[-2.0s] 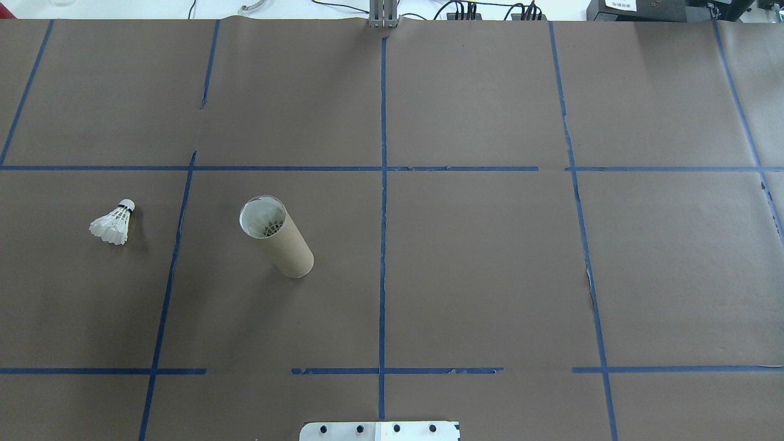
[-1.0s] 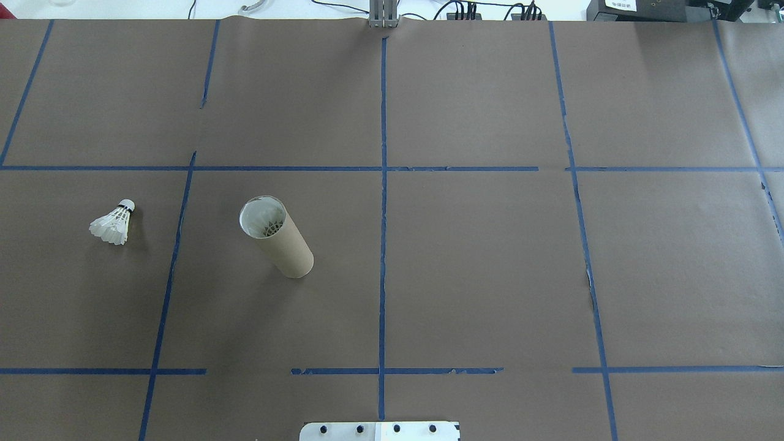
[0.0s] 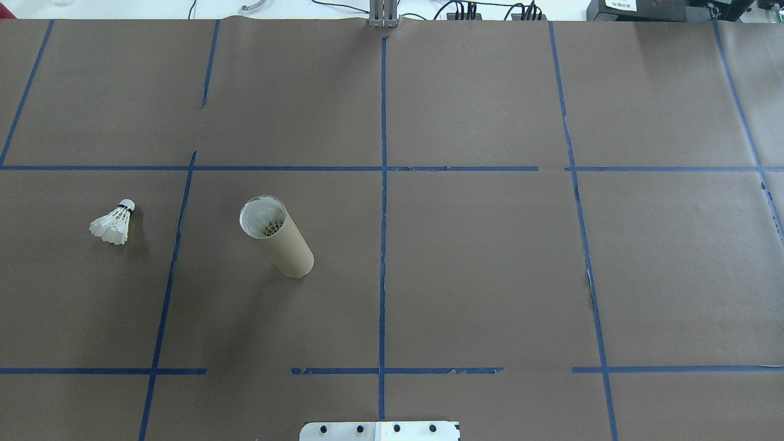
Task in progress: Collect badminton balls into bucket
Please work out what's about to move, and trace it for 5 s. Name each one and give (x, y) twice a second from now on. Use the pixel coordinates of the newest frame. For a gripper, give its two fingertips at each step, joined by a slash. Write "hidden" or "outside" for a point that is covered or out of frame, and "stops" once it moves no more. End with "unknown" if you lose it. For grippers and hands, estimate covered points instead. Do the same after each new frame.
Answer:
white feather shuttlecock: (113, 223) (113, 223) (113, 223) (113, 223) (113, 223) (113, 223) (116, 224) (120, 243) (112, 258) (84, 261) (61, 254)
black two-finger gripper: outside (24, 155)/(6, 188) (70, 189)/(46, 226) (90, 202)/(78, 243) (101, 207)/(96, 243) (106, 210)/(104, 232) (110, 218)/(110, 223) (113, 234)/(112, 239) (99, 251)/(99, 256) (83, 253)/(83, 258) (64, 246)/(62, 250)

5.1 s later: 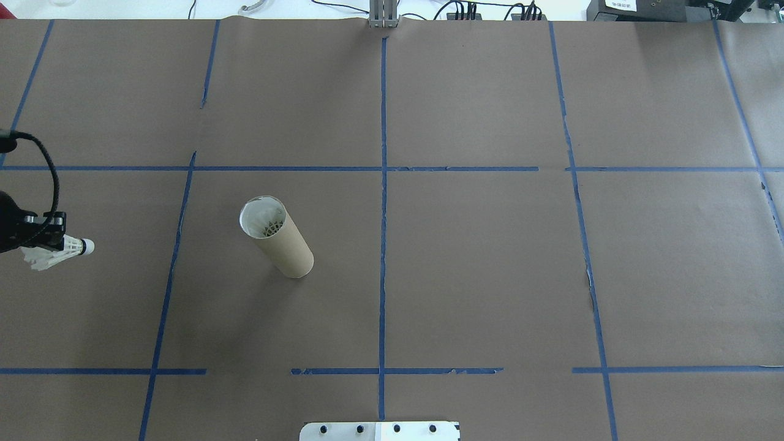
white feather shuttlecock: (56, 252) (69, 202) hidden hidden hidden hidden (263, 217) stops
black two-finger gripper: (61, 245)/(59, 249) (85, 194)/(81, 196) (152, 169)/(147, 170) (247, 157)/(241, 157) (295, 176)/(288, 176) (292, 189)/(267, 188) (285, 189)/(225, 187) (224, 120)/(143, 117) (87, 74)/(10, 59) outside outside

